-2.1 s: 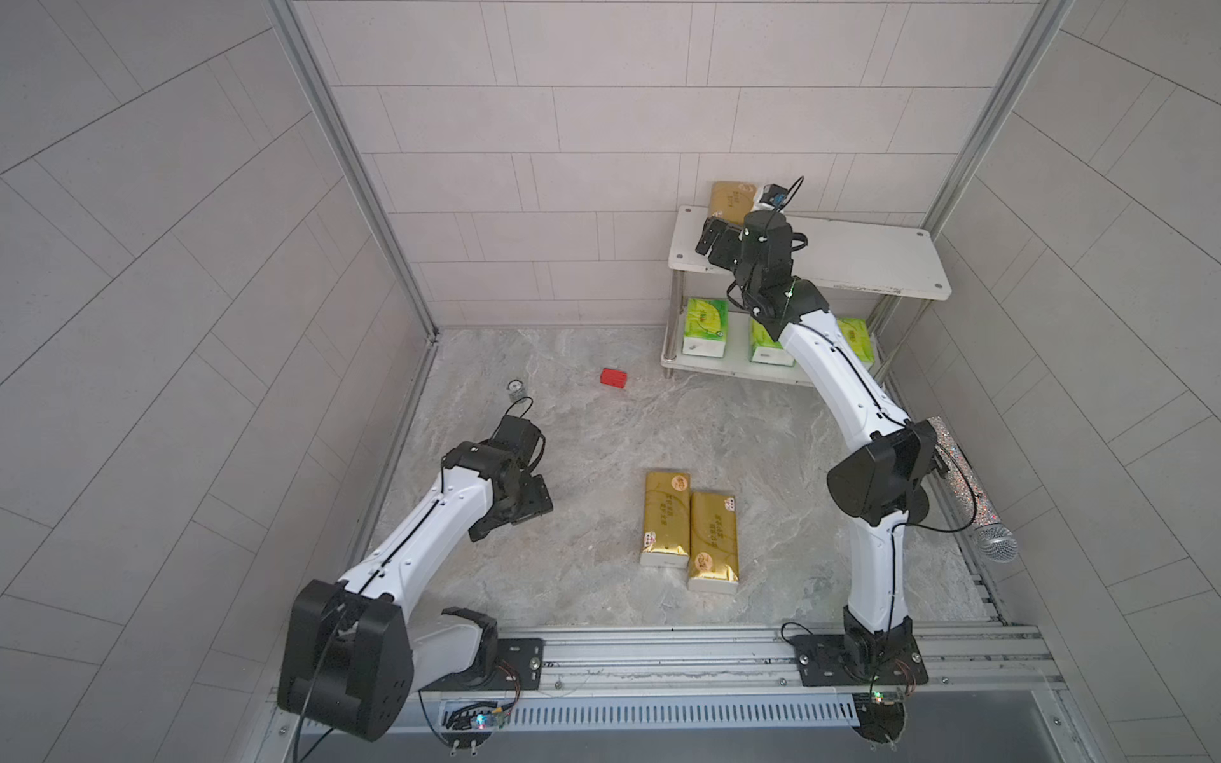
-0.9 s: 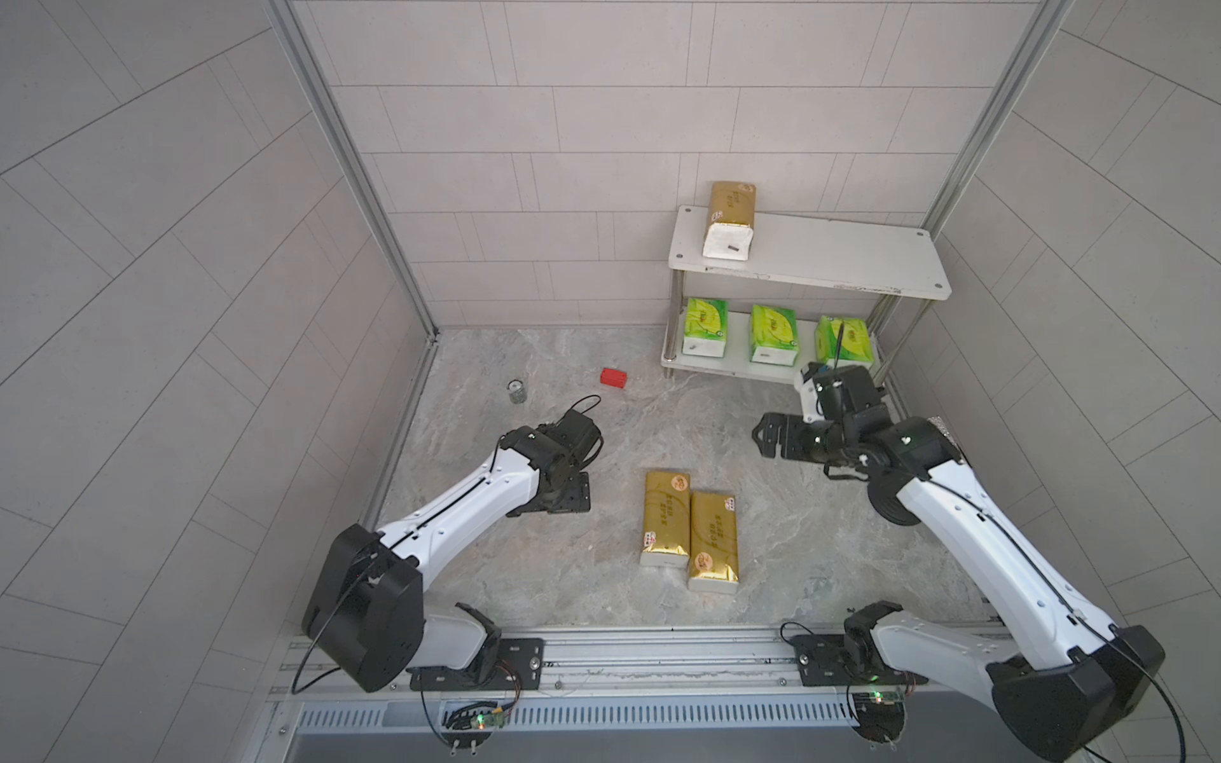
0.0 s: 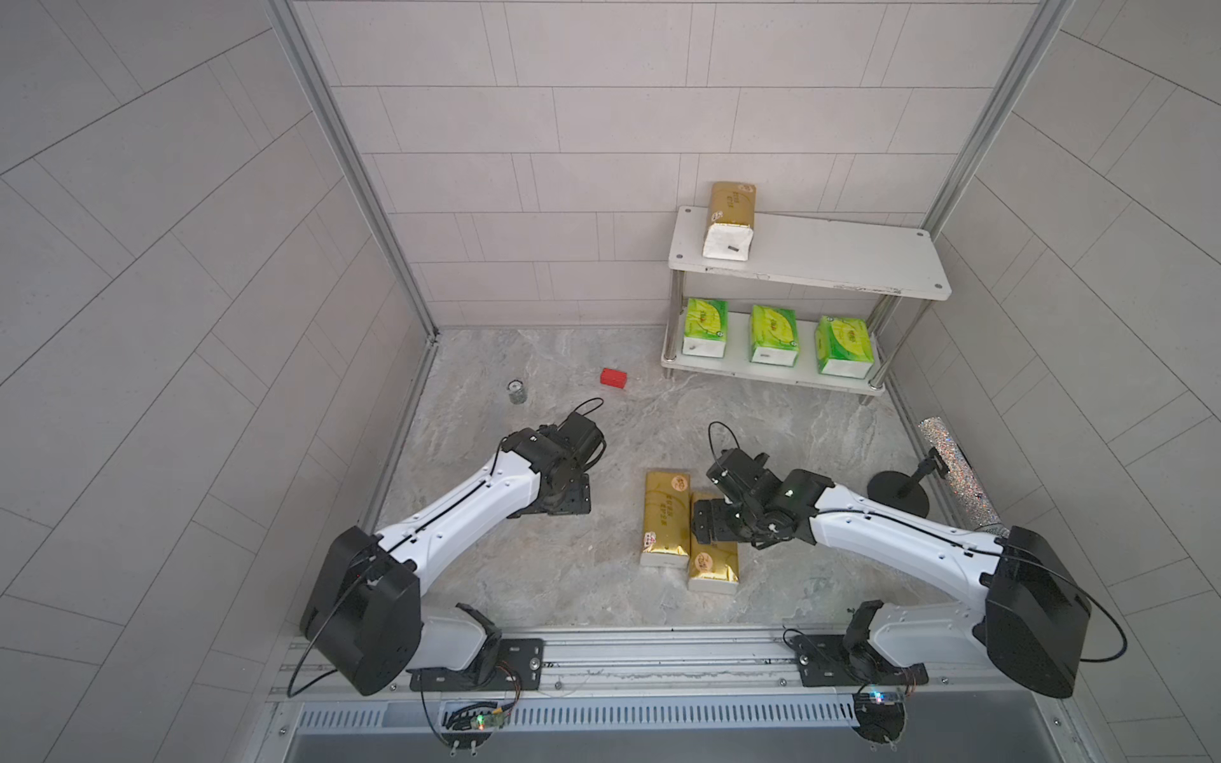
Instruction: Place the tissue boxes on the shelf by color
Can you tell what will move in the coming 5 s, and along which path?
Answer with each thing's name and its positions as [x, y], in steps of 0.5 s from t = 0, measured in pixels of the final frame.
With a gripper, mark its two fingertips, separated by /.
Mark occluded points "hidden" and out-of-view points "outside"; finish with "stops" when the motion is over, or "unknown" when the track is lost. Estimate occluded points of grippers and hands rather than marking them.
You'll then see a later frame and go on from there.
gold tissue pack: [714, 540] [727, 510] [722, 472] [720, 467] [719, 467] [719, 467] [718, 467] [719, 462] [750, 429] [797, 364] [818, 277]
right gripper: [700, 530]/[742, 530] [720, 495]/[756, 495] [715, 454]/[747, 452] [735, 461]/[777, 460] [714, 476]/[759, 472] [699, 485]/[746, 481] [696, 485]/[743, 480] [699, 479]/[744, 473] [731, 448]/[775, 442] [775, 382]/[823, 380] [795, 294]/[842, 294]

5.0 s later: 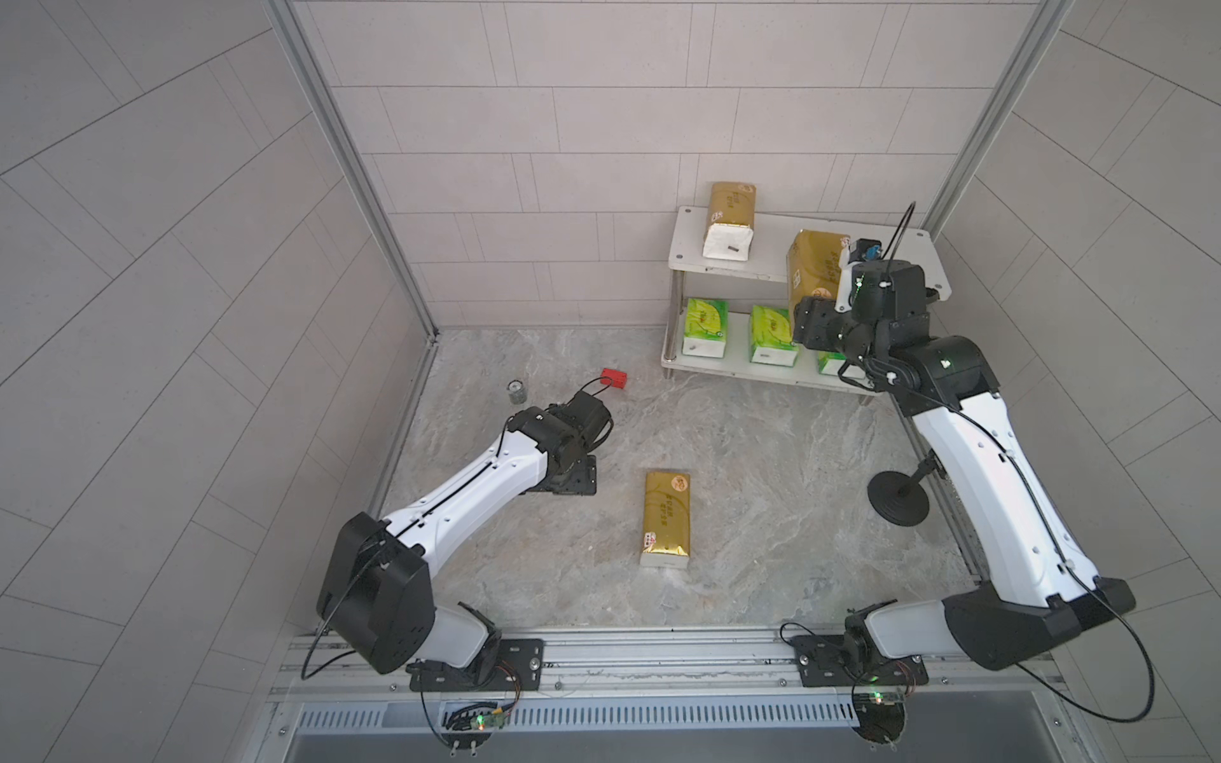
gold tissue pack: [818, 280] [809, 229] [801, 230] [799, 229] [799, 227] [798, 227] [803, 228] stops
right gripper: [796, 298]/[843, 298] [788, 244]/[832, 246] [780, 243]/[824, 245] [778, 240]/[821, 242] [778, 238]/[822, 240] [777, 240]/[821, 241] [782, 241]/[826, 243] [785, 241]/[829, 243] stops

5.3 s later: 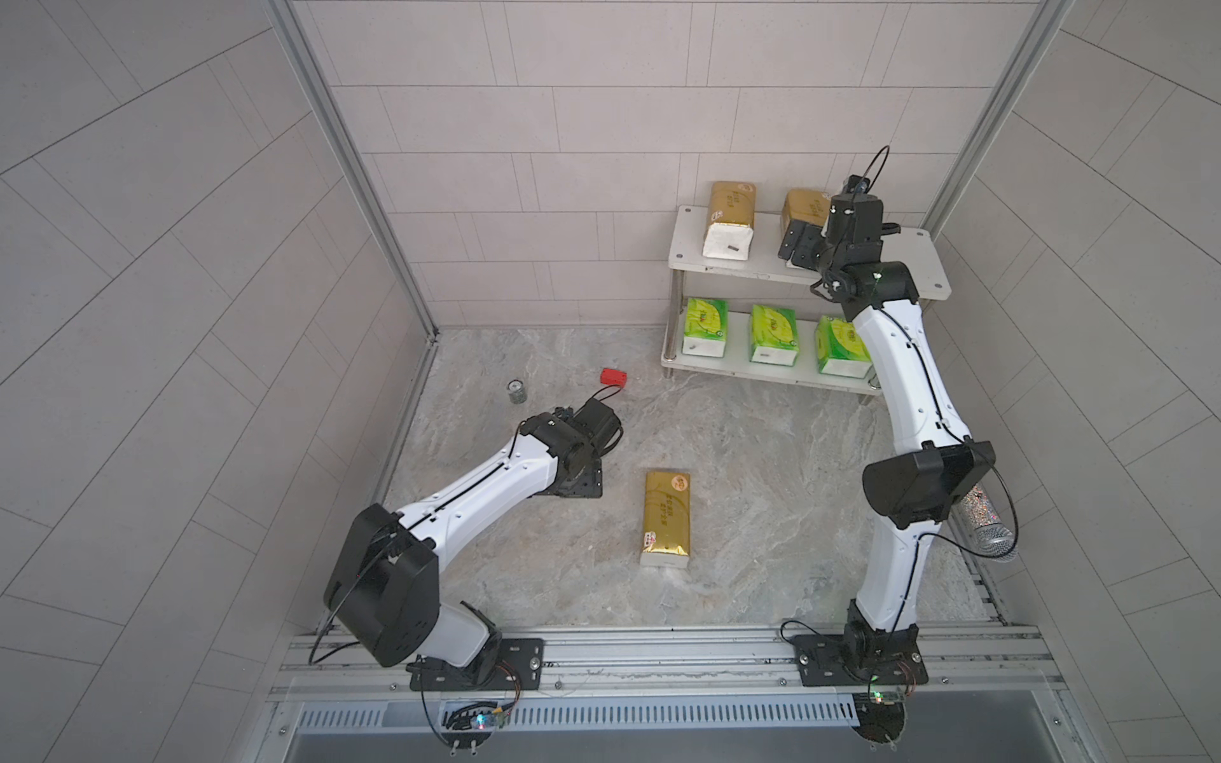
gold tissue pack: [666, 517] [666, 517] [666, 517] [666, 517] [666, 517] [667, 508] [668, 487] [664, 469] stops
left gripper: [568, 477]/[595, 475] [568, 477]/[595, 475] [586, 478]/[617, 480] [616, 491]/[657, 498] [638, 504]/[684, 510] [644, 498]/[691, 499] [643, 482]/[689, 473] [621, 457]/[663, 440] [568, 441]/[611, 429] [543, 449]/[587, 441] [539, 450]/[583, 442]
right gripper: [784, 233]/[837, 237] [830, 256]/[881, 261] [816, 394]/[864, 399] [785, 476]/[830, 477] [774, 487]/[820, 486] [768, 492]/[814, 489] [757, 495]/[801, 488] [722, 493]/[764, 478] [673, 490]/[715, 471] [649, 490]/[693, 471] [645, 489]/[689, 471]

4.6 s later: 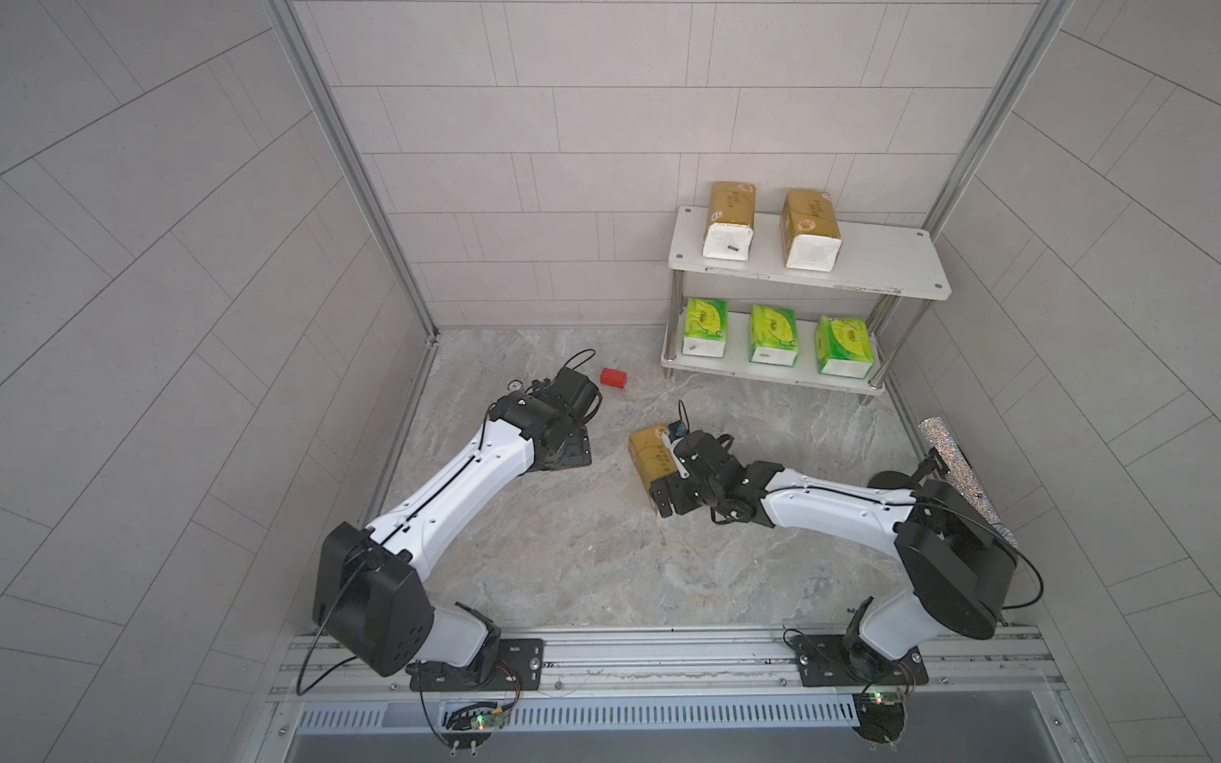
gold tissue pack: [660, 467] [660, 467] [659, 467] [661, 464] [699, 436] [768, 409] [855, 379] [903, 324] [904, 280] [895, 257] [886, 251]
right gripper: [647, 490]/[691, 471] [645, 489]/[689, 471] [643, 487]/[686, 470] [647, 483]/[688, 466] [686, 455]/[728, 439] [752, 425]/[799, 413] [834, 391]/[885, 388] [880, 336]/[932, 341] [881, 293]/[932, 298] [872, 268]/[921, 273] [865, 259]/[913, 263]

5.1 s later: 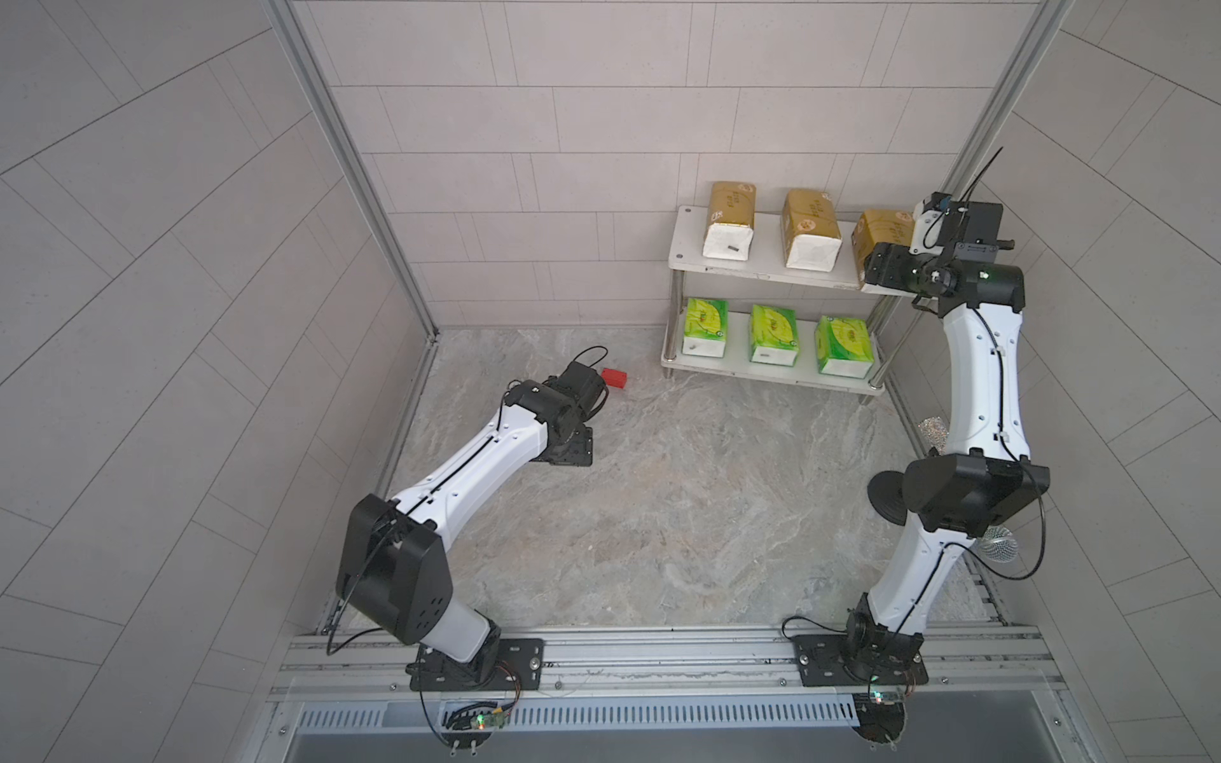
right gripper: [864, 259]/[912, 263] [863, 253]/[911, 257] [862, 248]/[910, 252] [860, 247]/[907, 250] [858, 246]/[906, 250] [860, 247]/[907, 251] [859, 249]/[908, 253] [858, 249]/[910, 253] [871, 238]/[924, 243] [892, 225]/[945, 230] [815, 314]/[867, 320]

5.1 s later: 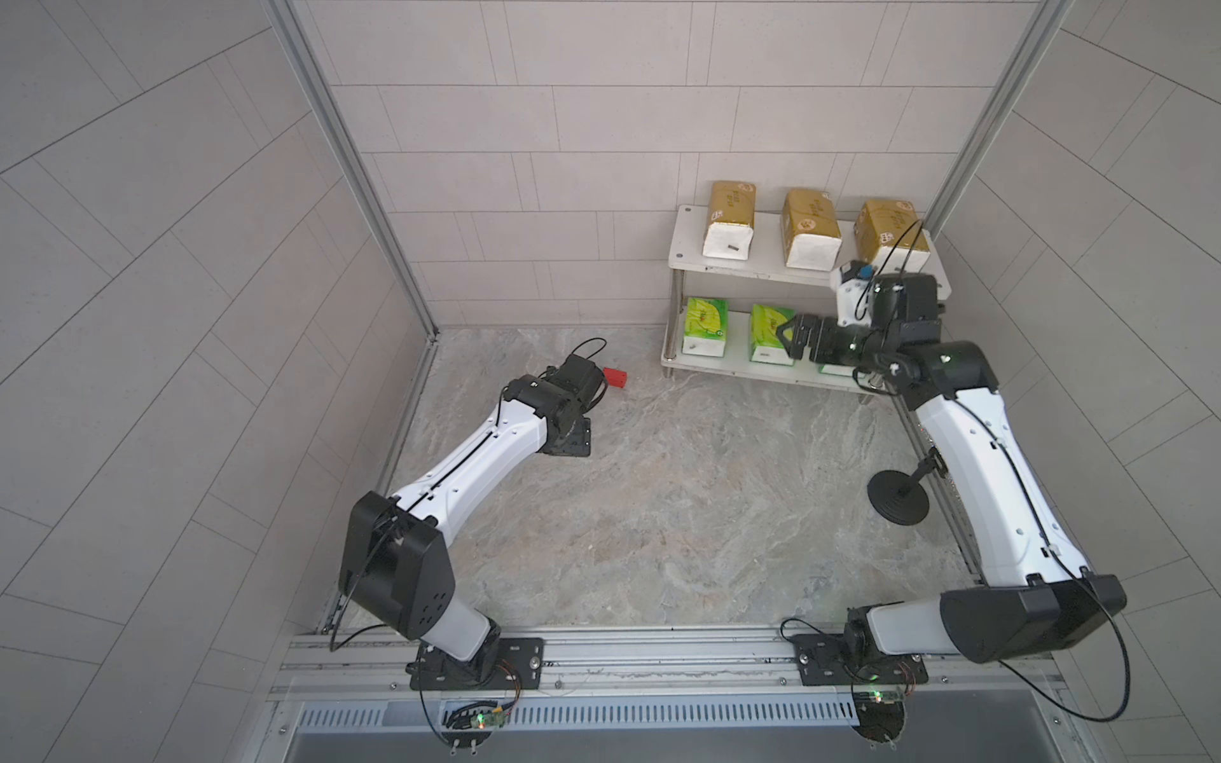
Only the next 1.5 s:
left gripper: [546, 435]/[589, 433] [521, 412]/[561, 412] [498, 412]/[539, 413] [485, 423]/[525, 424]
right gripper: [803, 328]/[855, 334] [773, 410]/[815, 412] [785, 417]/[827, 420] [794, 429]/[836, 433]

